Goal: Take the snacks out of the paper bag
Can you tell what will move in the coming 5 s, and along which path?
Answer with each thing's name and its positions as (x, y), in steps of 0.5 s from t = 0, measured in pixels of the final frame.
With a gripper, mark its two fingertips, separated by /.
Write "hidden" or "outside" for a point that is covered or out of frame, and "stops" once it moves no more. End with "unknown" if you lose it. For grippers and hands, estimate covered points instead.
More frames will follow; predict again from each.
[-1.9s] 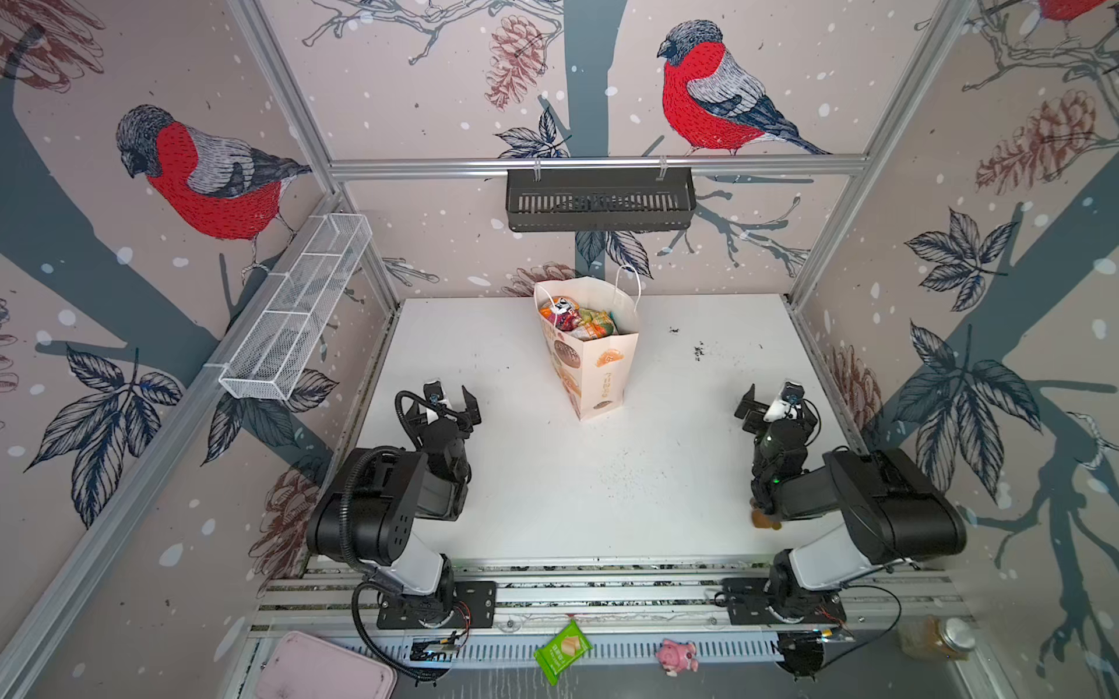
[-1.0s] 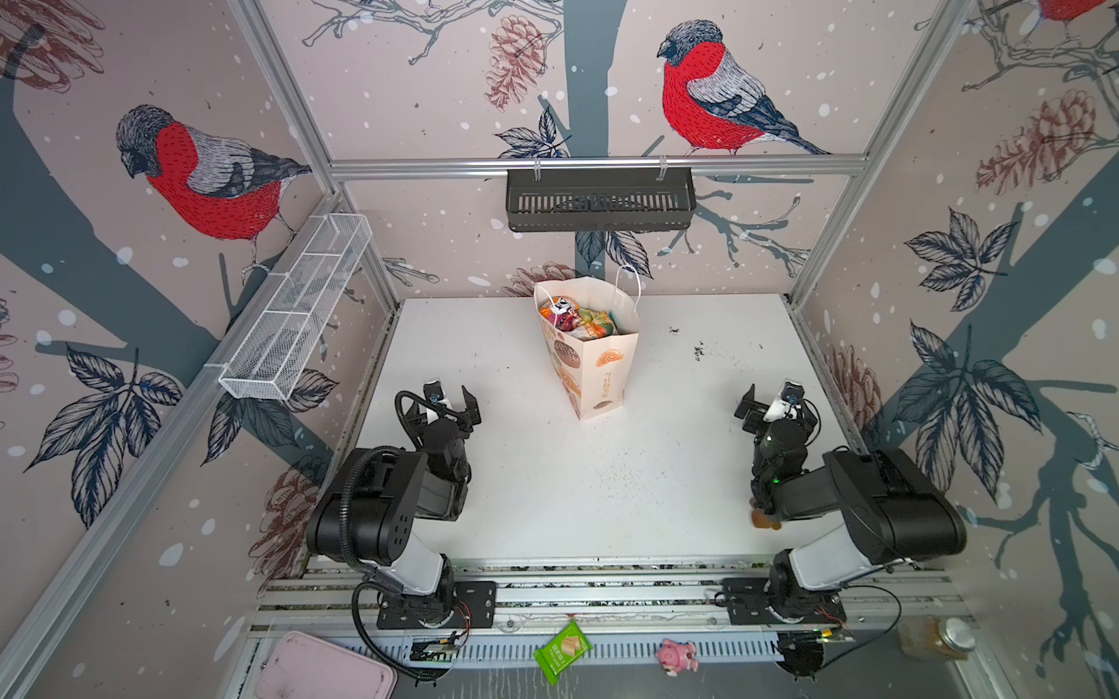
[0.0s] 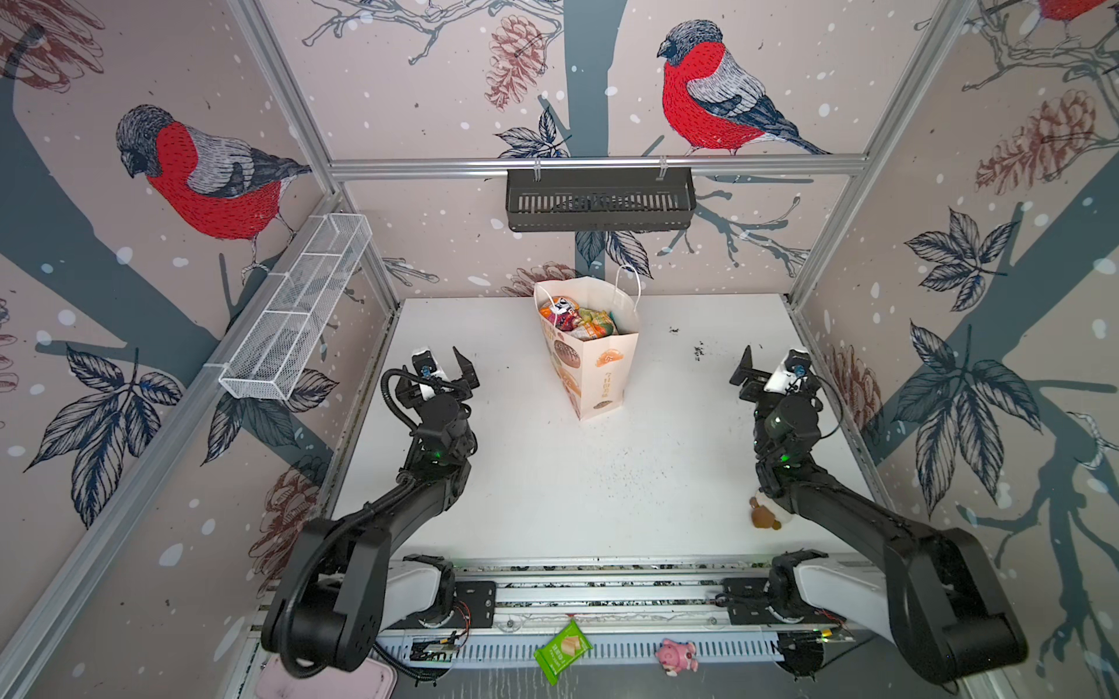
robot's left gripper: (408, 365)/(454, 348) (417, 339)/(463, 319) (463, 312)/(506, 299) (492, 297)/(522, 283) (513, 301)/(538, 290) (519, 295)/(545, 288) (524, 296)/(536, 293) (529, 287)/(540, 285) (539, 283)/(550, 281) (524, 293)/(550, 292) (517, 293)/(543, 289)
robot's right gripper: (750, 347)/(797, 359) (716, 316)/(756, 329) (677, 325)/(715, 331) (686, 336)/(725, 340) (689, 343)/(729, 347) stops

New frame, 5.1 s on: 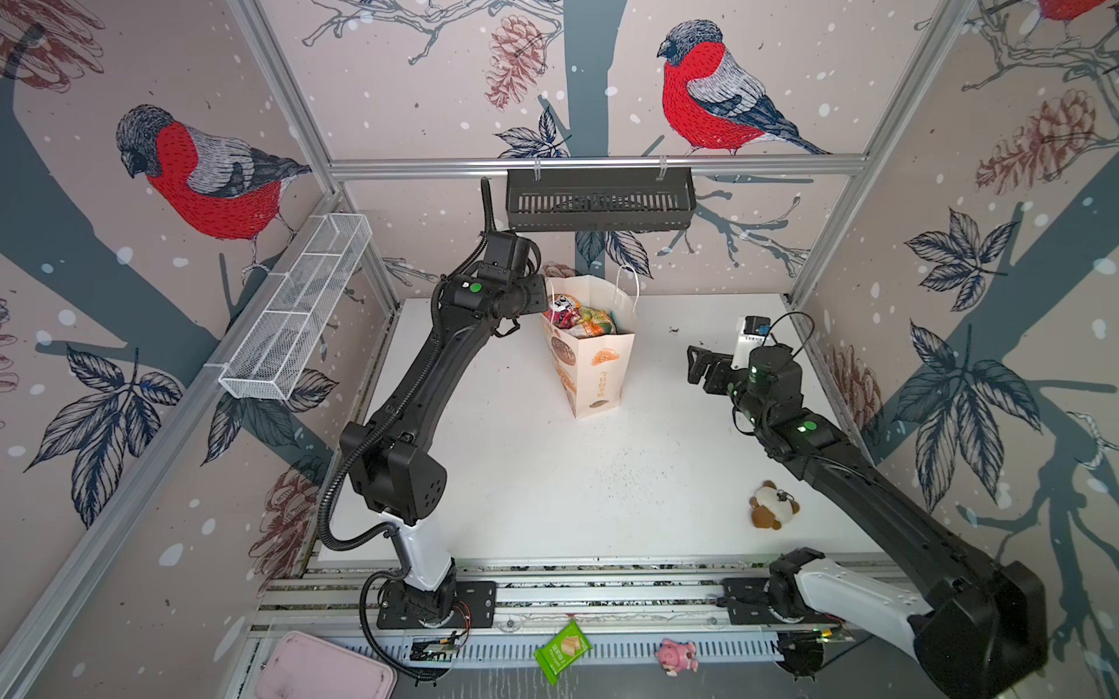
paper bag: (591, 343) (591, 343) (591, 343) (589, 341) (591, 339) (589, 338) (584, 342) (571, 351) stops
multicoloured candy packet: (566, 315) (566, 315) (566, 315) (567, 313) (570, 311) (574, 308) (580, 313) (584, 327) stops
orange snack packet: (593, 325) (593, 325) (593, 325) (595, 325) (596, 324) (596, 327) (593, 342) (584, 358) stops
robot's left gripper: (516, 297)/(542, 293) (521, 311)/(545, 304) (532, 305)/(542, 302) (539, 298)/(540, 298) (543, 295)/(543, 295) (546, 286)/(546, 286) (555, 284)/(556, 284) (569, 287)/(570, 287) stops
robot's right gripper: (691, 349)/(732, 354) (691, 349)/(731, 355) (692, 351)/(733, 357) (691, 351)/(730, 357) (680, 349)/(718, 352) (652, 336)/(689, 332) (610, 328)/(649, 320) (597, 340)/(632, 332) (588, 342)/(619, 337) (577, 336)/(608, 333) (577, 330)/(604, 328)

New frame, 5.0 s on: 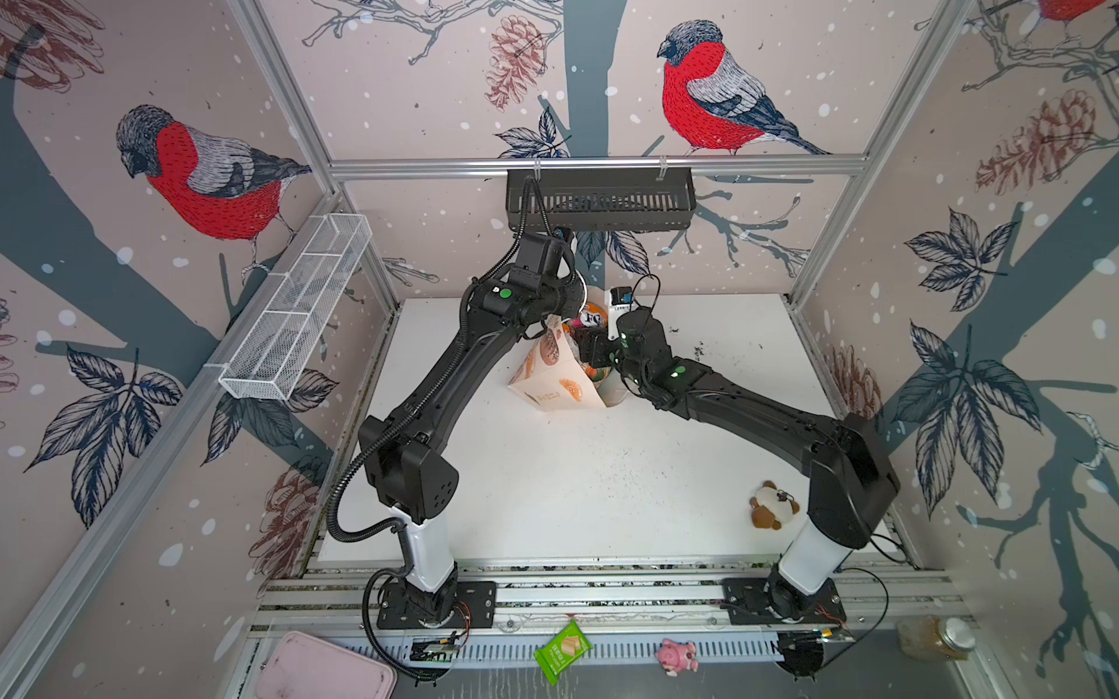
paper bag: (570, 353) (570, 353) (570, 353) (570, 353) (570, 353) (572, 353) (570, 356) (544, 375) (521, 379) stops
multicoloured candy packet: (587, 327) (587, 325) (589, 321) (590, 316) (594, 308) (607, 295) (637, 287) (675, 296) (675, 329) (674, 357) (673, 376)
orange snack packet: (586, 360) (587, 360) (588, 361) (589, 362) (589, 363) (589, 353) (585, 354) (556, 376) (523, 377) stops
green snack packet: hidden hidden hidden hidden hidden (575, 343) (573, 346) (541, 367) (514, 372) stops
robot's left gripper: (572, 289)/(572, 289) (571, 290)/(572, 290) (571, 290)/(572, 290) (568, 288)/(569, 288) (567, 286)/(568, 286) (564, 284)/(565, 284) (562, 292)/(563, 292) (525, 315)/(526, 316) (506, 321)/(507, 321) stops
robot's right gripper: (577, 330)/(603, 328) (579, 325)/(593, 324) (585, 323)/(585, 323) (592, 312)/(592, 312) (601, 300)/(601, 300) (612, 290)/(612, 290) (647, 286)/(647, 286) (704, 288)/(704, 288) (679, 322)/(679, 322) (671, 359)/(671, 359) (652, 360)/(679, 365)

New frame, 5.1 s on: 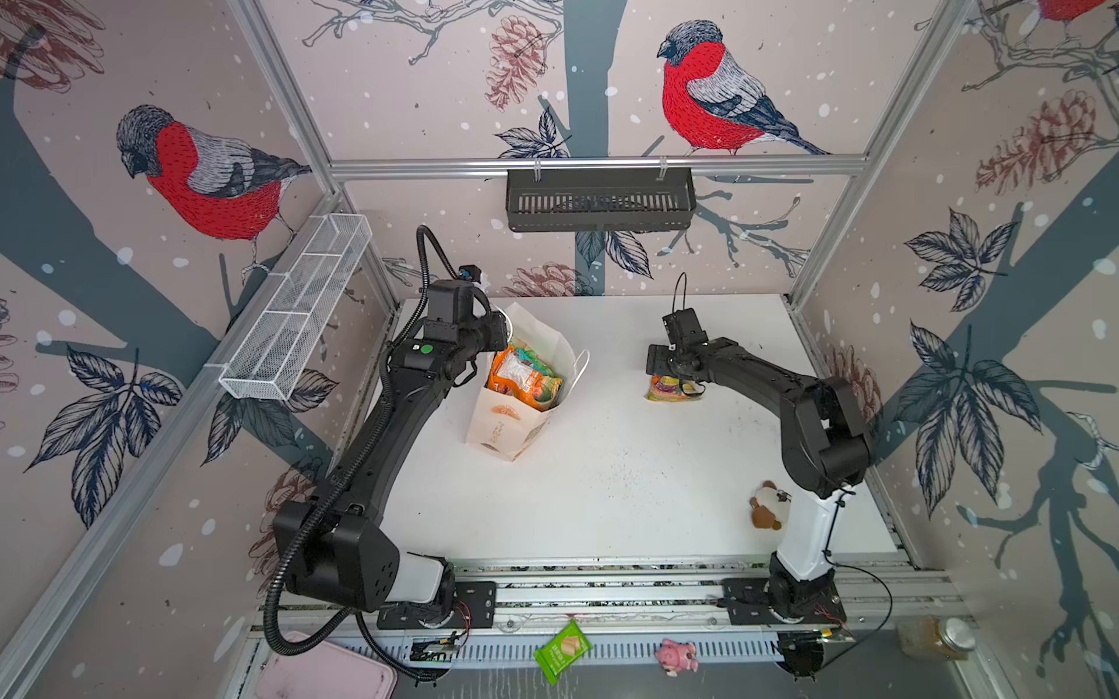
orange snack packet: (525, 377) (525, 379) (525, 379) (525, 379) (525, 379) (523, 379) (521, 377) (521, 376) (521, 376) (528, 365) (536, 351)
robot's right gripper: (650, 356)/(681, 362) (633, 329)/(671, 332) (586, 309)/(626, 297) (557, 325)/(591, 303) (535, 356)/(554, 338) (527, 366)/(541, 353) (522, 374)/(537, 363) (515, 377)/(535, 364) (516, 371)/(528, 365) (529, 356)/(531, 355) (541, 337)/(544, 335)

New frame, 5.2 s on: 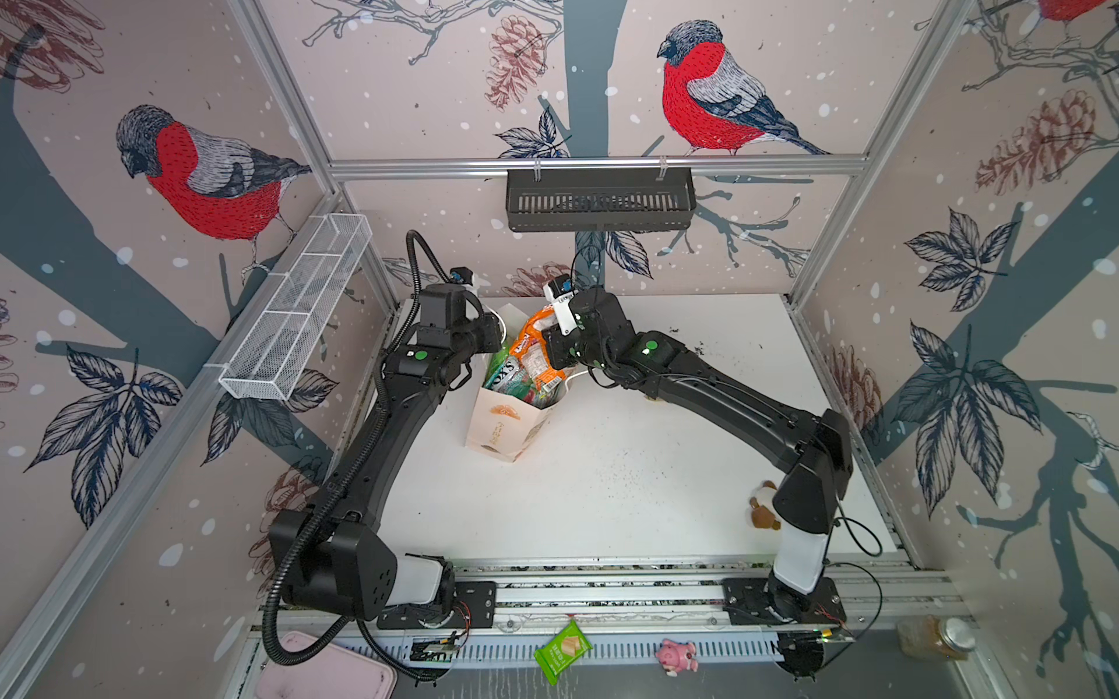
orange snack packet: (539, 346) (547, 329) (565, 311) (607, 297) (652, 299) (666, 314) (665, 331) (657, 352) (649, 374) (642, 385) (639, 387)
robot's right gripper: (544, 332)/(546, 331) (553, 314)/(555, 313) (569, 292)/(571, 291) (623, 279)/(626, 279) (666, 284)/(668, 284) (682, 300)/(685, 300) (673, 315)/(675, 315) (655, 338)/(657, 339) (650, 360)/(652, 361) (649, 369)/(651, 369) (629, 356)/(661, 362)

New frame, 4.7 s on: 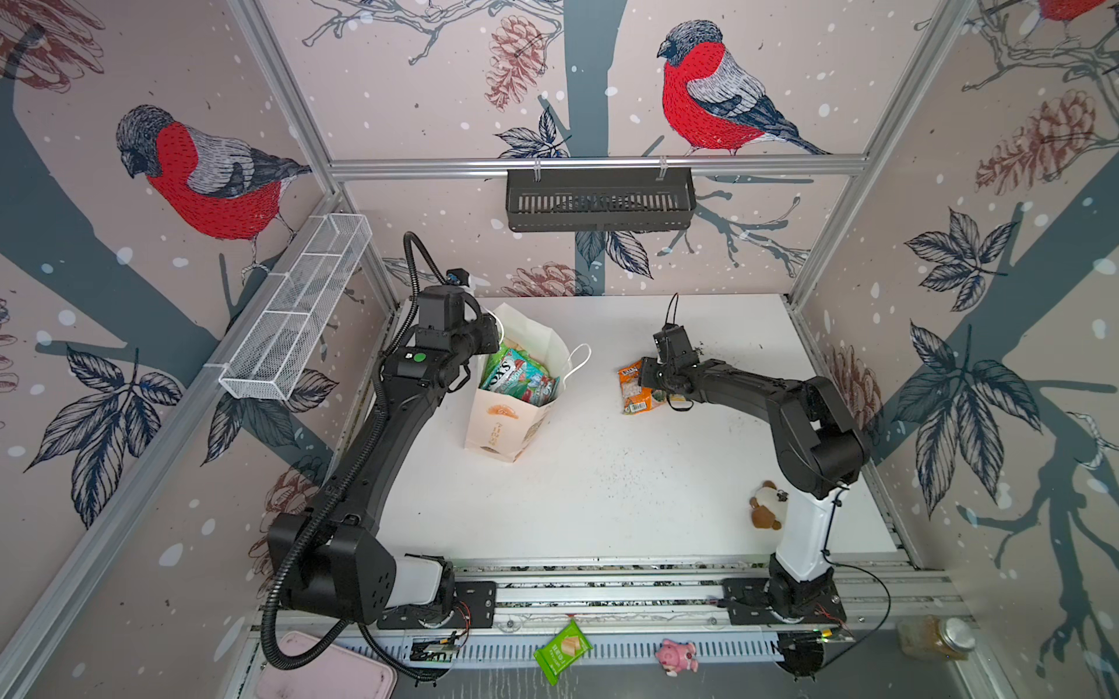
robot's right gripper: (639, 366)/(661, 371) (623, 345)/(660, 350) (636, 340)/(675, 343) (632, 333)/(672, 333) (614, 336)/(654, 334) (578, 345)/(619, 335) (561, 360)/(599, 347) (556, 356)/(591, 342) (560, 335)/(598, 321) (530, 336)/(564, 319) (512, 365)/(531, 353)

